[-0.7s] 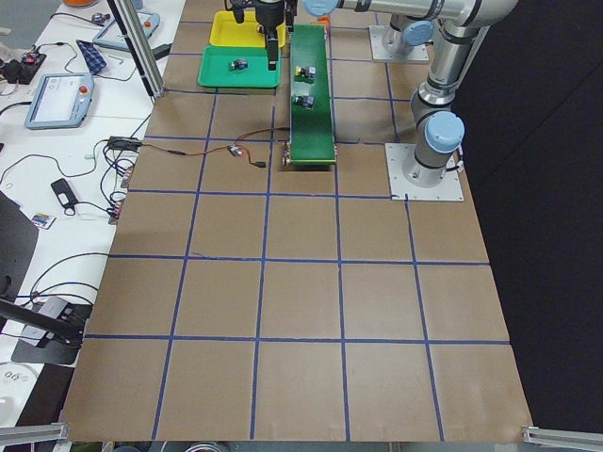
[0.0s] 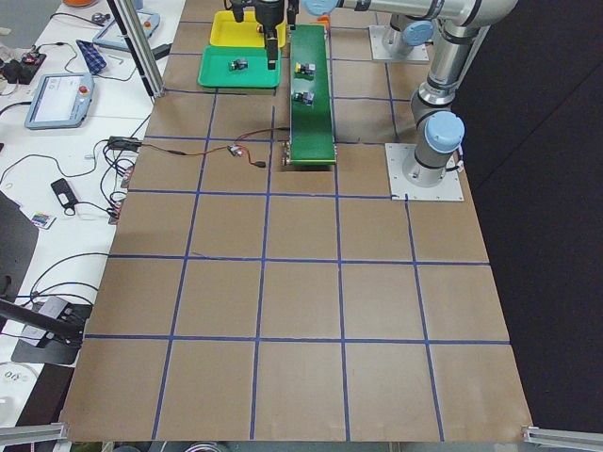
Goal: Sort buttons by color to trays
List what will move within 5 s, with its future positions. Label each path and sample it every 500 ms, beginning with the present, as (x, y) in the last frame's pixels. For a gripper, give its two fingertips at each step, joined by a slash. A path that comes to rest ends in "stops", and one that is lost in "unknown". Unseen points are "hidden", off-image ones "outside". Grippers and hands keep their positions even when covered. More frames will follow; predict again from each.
yellow push button: (305, 69) (305, 66) (304, 64) (304, 61) (304, 58) hidden hidden hidden hidden hidden (259, 37)
green push button: (302, 97) (302, 94) (302, 91) (302, 88) (302, 86) (302, 83) (302, 81) (302, 78) (301, 75) (301, 72) (301, 70)
robot's right gripper: (296, 30)/(299, 15) (299, 33)/(302, 19) (300, 49)/(303, 36) (304, 61)/(305, 49) (305, 64)/(307, 51) (305, 57)/(306, 51) (295, 42)/(296, 37) (270, 23)/(272, 18) (261, 22)/(263, 15) (273, 13)/outside (291, 26)/(296, 11)

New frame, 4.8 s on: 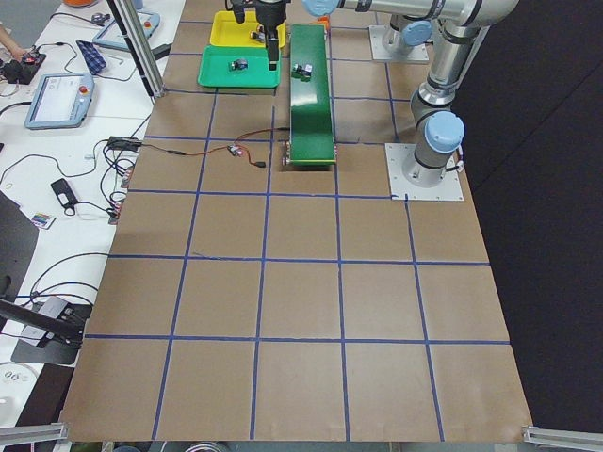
green push button: (301, 71) (301, 68) (301, 65) (301, 63) (301, 61) (288, 60) (273, 60) (258, 60) stops
robot's right gripper: (286, 19)/(290, 4) (298, 37)/(302, 22) (304, 52)/(307, 39) (305, 60)/(308, 48) (305, 63)/(308, 53) (303, 57)/(305, 52) (283, 45)/(286, 40) (260, 50)/(265, 42) (268, 35)/(275, 23) (291, 6)/outside outside

